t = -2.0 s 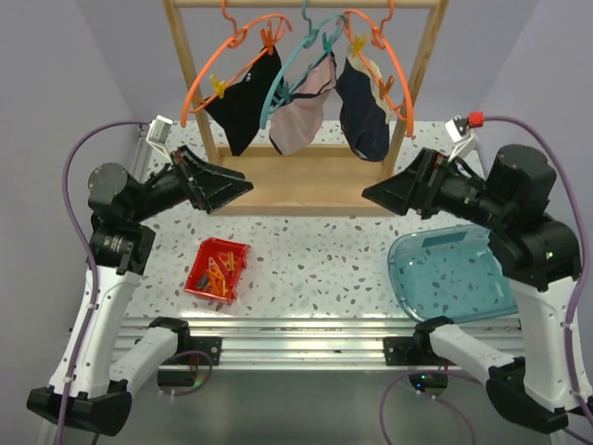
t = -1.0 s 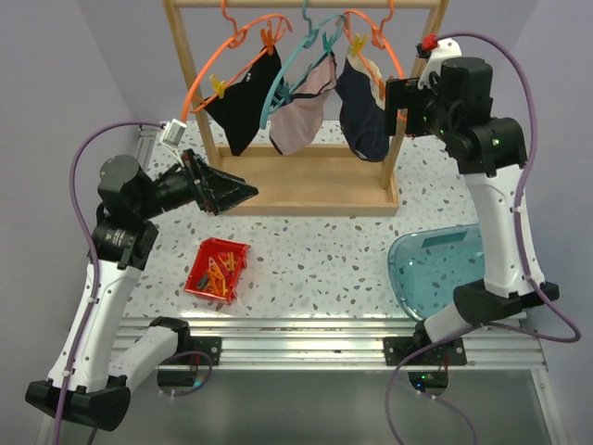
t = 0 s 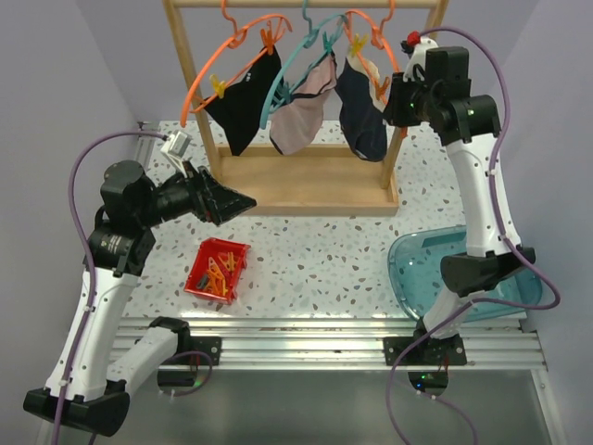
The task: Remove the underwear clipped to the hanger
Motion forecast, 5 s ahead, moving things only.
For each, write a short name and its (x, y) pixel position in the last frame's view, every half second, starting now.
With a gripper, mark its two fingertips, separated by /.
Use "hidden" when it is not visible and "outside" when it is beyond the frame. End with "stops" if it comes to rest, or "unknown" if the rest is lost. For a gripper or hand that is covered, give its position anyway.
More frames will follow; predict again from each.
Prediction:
orange plastic hanger: (379, 61) (398, 61) (410, 76) (394, 146) (378, 211) (373, 235) (375, 232) (376, 230) (373, 220) (375, 218) (384, 219)
navy underwear with cream waistband: (362, 107) (378, 108) (391, 125) (378, 192) (364, 257) (350, 277) (346, 266) (346, 263) (346, 250) (347, 252) (363, 259)
orange clothespin: (381, 88) (399, 86) (413, 100) (402, 173) (382, 238) (368, 256) (362, 245) (362, 244) (364, 238) (366, 236) (377, 239)
yellow clothespin: (358, 44) (379, 40) (394, 52) (372, 127) (346, 197) (335, 218) (336, 203) hidden (334, 190) (336, 189) (346, 198)
robot's left gripper: (238, 193)/(254, 200) (236, 190)/(254, 197) (236, 174)/(255, 179) (244, 174)/(263, 177) (295, 215)/(319, 222) (311, 212)/(342, 224) (327, 217)/(360, 227) (334, 231)/(370, 234) (309, 231)/(336, 224) (338, 219)/(356, 210) (319, 198)/(347, 193)
robot's right gripper: (385, 113)/(390, 113) (397, 99)/(400, 98) (418, 115)/(422, 115) (412, 193)/(416, 193) (391, 257)/(394, 257) (377, 274)/(379, 275) (371, 262)/(372, 264) (372, 263)/(372, 265) (374, 259)/(374, 261) (374, 257)/(374, 259) (395, 257)/(397, 258)

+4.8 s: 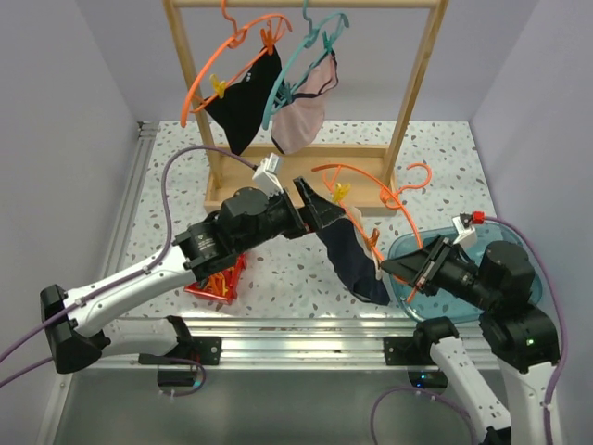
orange plastic hanger: (380, 220) (393, 218) (388, 218) (377, 227) (344, 220) (303, 265) (292, 298) (293, 300) (295, 302) (304, 291) (316, 282)
navy underwear with cream waistband: (354, 257) (382, 263) (377, 265) (366, 272) (341, 266) (307, 278) (298, 290) (298, 291) (301, 293) (308, 292) (333, 284)
orange clothespin: (372, 239) (389, 237) (384, 239) (368, 243) (334, 235) (309, 273) (305, 300) (306, 302) (311, 303) (328, 286) (339, 273)
yellow clothespin: (340, 193) (359, 208) (351, 211) (337, 224) (303, 233) (277, 289) (278, 326) (281, 330) (290, 332) (312, 322) (324, 313)
robot's left gripper: (318, 217)/(342, 210) (344, 185)/(377, 191) (379, 175)/(409, 190) (393, 191)/(395, 192) (341, 176)/(344, 177) (274, 221)/(278, 221) (284, 226)/(285, 226) (285, 250)/(300, 254) (288, 268)/(295, 274) (297, 269)/(297, 269) (312, 249)/(313, 249)
robot's right gripper: (382, 261)/(383, 262) (402, 258)/(405, 258) (401, 262)/(404, 262) (395, 262)/(397, 262) (381, 244)/(410, 252) (379, 237)/(405, 252) (362, 250)/(386, 262) (362, 263)/(387, 273) (362, 267)/(388, 278) (361, 270)/(386, 280) (351, 266)/(377, 277)

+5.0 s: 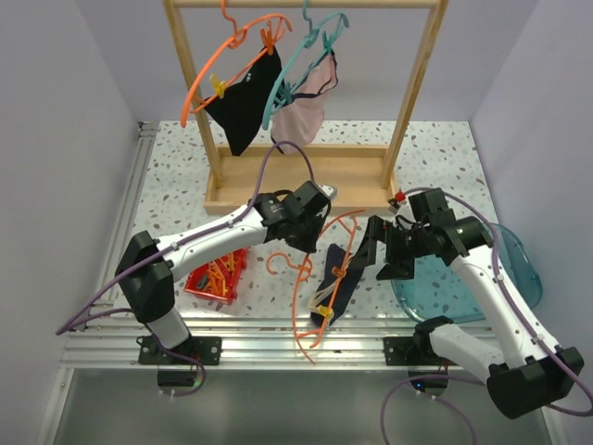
orange plastic hanger: (317, 282) (318, 285) (316, 284) (289, 269) (278, 269) (276, 259) (277, 235) (278, 222) (273, 227) (273, 228) (287, 246)
navy underwear with cream waistband: (335, 284) (337, 286) (336, 289) (333, 286) (332, 289) (333, 285) (334, 274) (334, 265) (330, 264) (329, 264) (327, 274)
orange clothespin: (339, 273) (344, 275) (345, 275) (342, 276) (302, 275) (269, 280) (250, 290) (222, 293) hidden (221, 285) (219, 283)
yellow clothespin: (325, 312) (329, 316) (327, 314) (305, 301) (294, 302) hidden hidden hidden (280, 262) hidden (299, 288)
robot's left gripper: (312, 249)/(313, 249) (316, 252)/(316, 252) (314, 253)/(314, 253) (273, 240)/(273, 240) (271, 247)/(271, 247) (260, 255)/(260, 255) (283, 216)/(284, 216) (273, 202)/(273, 202) (267, 207)/(267, 207) (266, 207)/(266, 207) (277, 220)/(278, 220)
robot's right gripper: (350, 266)/(375, 277) (329, 275)/(357, 283) (344, 282)/(346, 282) (350, 285)/(354, 286) (303, 271)/(306, 271) (278, 282)/(281, 281) (266, 291)/(269, 290) (222, 301)/(226, 299) (199, 276)/(203, 274) (204, 273)/(234, 256) (255, 265)/(288, 257)

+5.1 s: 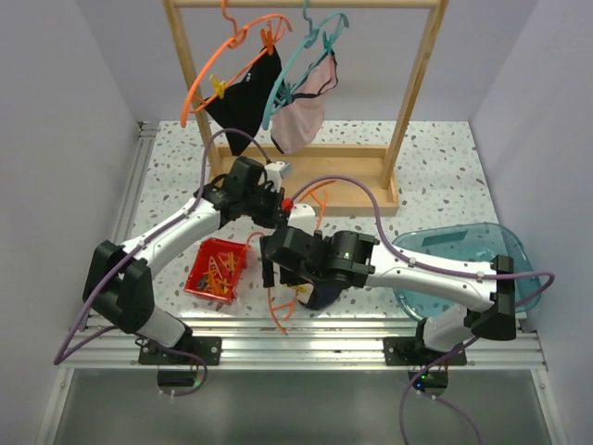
orange plastic hanger: (292, 252) (316, 263) (328, 265) (324, 265) (317, 265) (316, 266) (316, 264) (309, 263) (298, 253) (294, 250) (291, 251)
navy underwear with cream waistband: (326, 277) (335, 286) (341, 288) (338, 288) (335, 288) (335, 289) (335, 291) (331, 298) stops
yellow clothespin: (299, 288) (323, 301) (333, 303) (331, 302) (325, 302) (326, 303) (329, 303) (319, 293) (260, 283) (232, 280) (217, 282)
robot's left gripper: (287, 225)/(288, 225) (316, 236)/(316, 236) (327, 236)/(327, 236) (318, 236)/(318, 237) (312, 237)/(312, 237) (311, 238)/(311, 238) (310, 236)/(310, 236) (304, 235)/(305, 235) (291, 229)/(291, 229) (285, 211)/(285, 211) (289, 221)/(289, 221)
robot's right gripper: (265, 274)/(298, 269) (301, 298)/(334, 299) (318, 310)/(349, 310) (337, 308)/(366, 310) (322, 302)/(357, 305) (306, 301)/(338, 302) (331, 304)/(333, 304) (326, 295)/(329, 296) (265, 286)/(268, 286) (209, 268)/(225, 270) (223, 276)/(246, 276)

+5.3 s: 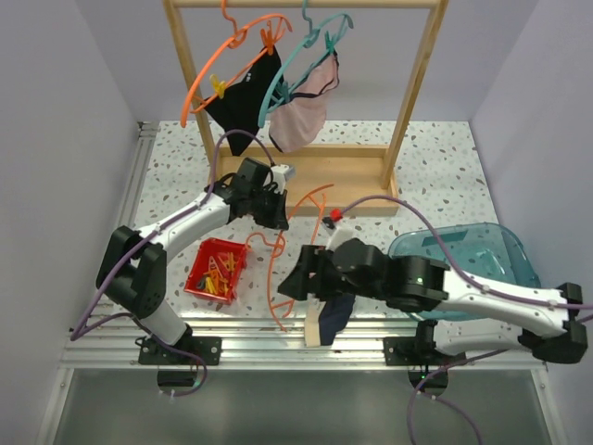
orange plastic hanger: (290, 252) (287, 258) (285, 263) (287, 260) (294, 257) (301, 259) (295, 267) (291, 286) (286, 295) (283, 301) (291, 289)
navy underwear with cream waistband: (331, 299) (332, 290) (334, 280) (372, 253) (414, 233) (435, 239) (437, 273) stops
robot's left gripper: (286, 227)/(286, 227) (284, 234)/(284, 235) (283, 236)/(283, 236) (284, 233)/(284, 233) (295, 228)/(295, 228) (299, 227)/(299, 227) (299, 236)/(299, 236) (298, 256)/(298, 256) (298, 271)/(298, 271) (294, 273)/(294, 273) (266, 222)/(291, 251)
robot's right gripper: (279, 287)/(301, 286) (315, 326)/(342, 324) (331, 327)/(332, 327) (369, 236)/(369, 236) (429, 197)/(430, 198) (450, 215)/(454, 217) (412, 222)/(446, 237) (352, 235)/(373, 238) (338, 258)/(349, 255) (335, 291)/(336, 291) (335, 288)/(337, 288)

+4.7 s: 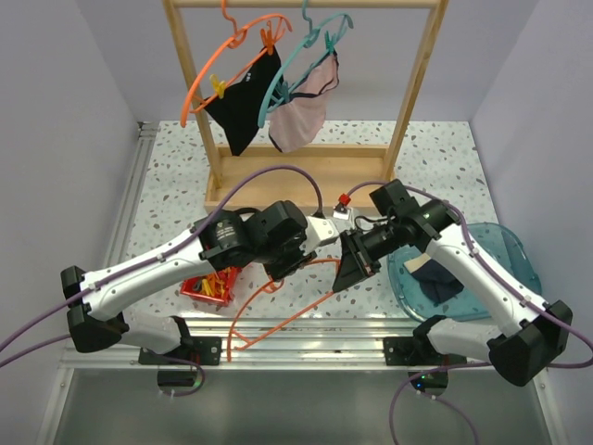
orange plastic hanger: (287, 298) (294, 283) (382, 179) (392, 123) (401, 67) (403, 54) (403, 59) (398, 64) (395, 63) stops
teal plastic hanger: (303, 61) (303, 61) (303, 61) (303, 61) (303, 61) (303, 61) (303, 61) (301, 61) (298, 57) (296, 55) (285, 61)
pink underwear with dark trim: (303, 104) (303, 104) (303, 104) (303, 104) (303, 104) (303, 104) (302, 105) (302, 104) (300, 101) (296, 101) (285, 113)
teal clothespin: (283, 92) (283, 92) (283, 92) (283, 92) (283, 92) (283, 92) (283, 92) (283, 91) (282, 89) (277, 91) (260, 108)
teal clothespin: (330, 42) (330, 42) (330, 42) (330, 42) (330, 42) (329, 42) (328, 42) (324, 40) (320, 36) (322, 36) (315, 47)
robot's left gripper: (287, 259)/(293, 271) (243, 181)/(282, 200) (182, 166)/(224, 163) (202, 169)/(244, 168) (200, 171)/(241, 169) (199, 173)/(239, 171) (215, 140)/(260, 144) (250, 96)/(289, 106) (272, 103)/(277, 104) (269, 92)/(274, 94) (247, 137)/(252, 139)
robot's right gripper: (334, 289)/(335, 289) (342, 284)/(344, 284) (405, 226)/(409, 225) (417, 146)/(423, 146) (410, 96)/(416, 96) (399, 105)/(405, 105) (395, 158)/(437, 162) (395, 226)/(431, 227) (390, 232)/(423, 233) (388, 231)/(420, 232) (379, 227)/(410, 228)

